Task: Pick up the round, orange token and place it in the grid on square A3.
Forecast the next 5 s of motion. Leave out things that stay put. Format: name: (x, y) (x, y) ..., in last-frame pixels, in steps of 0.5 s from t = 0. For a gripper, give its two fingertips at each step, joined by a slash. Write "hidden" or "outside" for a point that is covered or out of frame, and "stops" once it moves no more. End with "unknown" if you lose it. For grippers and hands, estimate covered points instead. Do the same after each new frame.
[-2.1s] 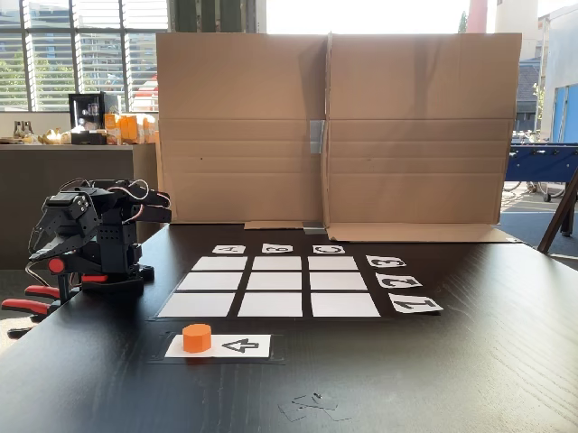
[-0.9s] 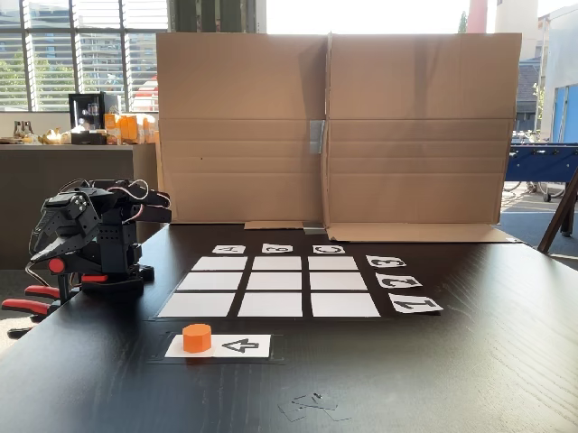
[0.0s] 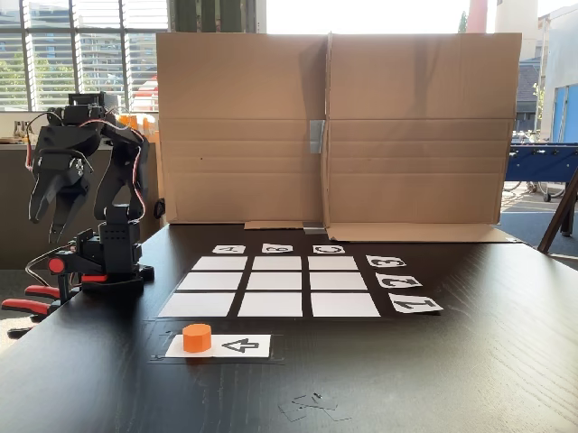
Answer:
round orange token: (197, 338) (197, 338) (197, 338) (197, 338) (197, 338) (197, 338) (197, 338) (197, 338) (195, 338) (187, 320) (170, 276)
black robot gripper: (35, 222)/(52, 243) (69, 226)/(72, 230) (110, 252)/(117, 254) (163, 288)/(198, 278) (170, 303)/(211, 297) (178, 318)/(224, 317) (174, 336)/(218, 342) (175, 343)/(219, 349) (178, 346)/(214, 351) (172, 330)/(198, 332) (155, 288)/(185, 284)

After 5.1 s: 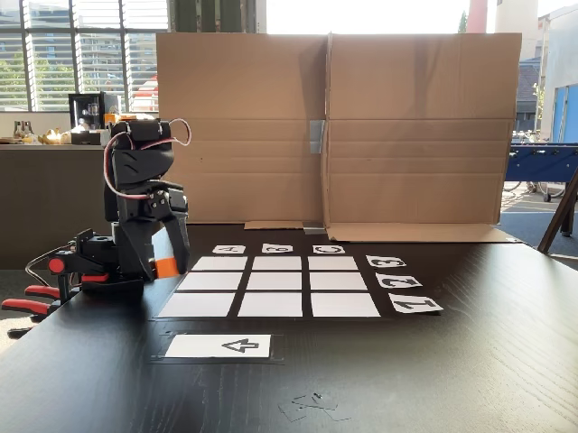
round orange token: (167, 267) (183, 226) (202, 217) (209, 220) (208, 231) (207, 241) (209, 250) (212, 258) stops
black robot gripper: (152, 280)/(182, 274) (169, 237)/(201, 226) (194, 227)/(217, 217) (206, 228)/(222, 222) (208, 236)/(219, 234) (211, 245)/(217, 247) (213, 253)/(217, 258) (216, 260)/(218, 266) (231, 252)/(232, 228) (257, 226)/(254, 157) (214, 174)/(215, 140)

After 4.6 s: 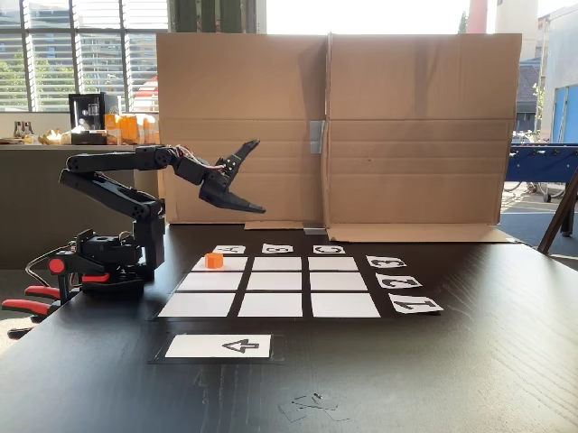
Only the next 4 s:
black robot gripper: (266, 211)/(259, 141) (201, 165)/(204, 140) (62, 232)/(66, 235) (49, 244)/(51, 247) (36, 256)/(36, 260) stops

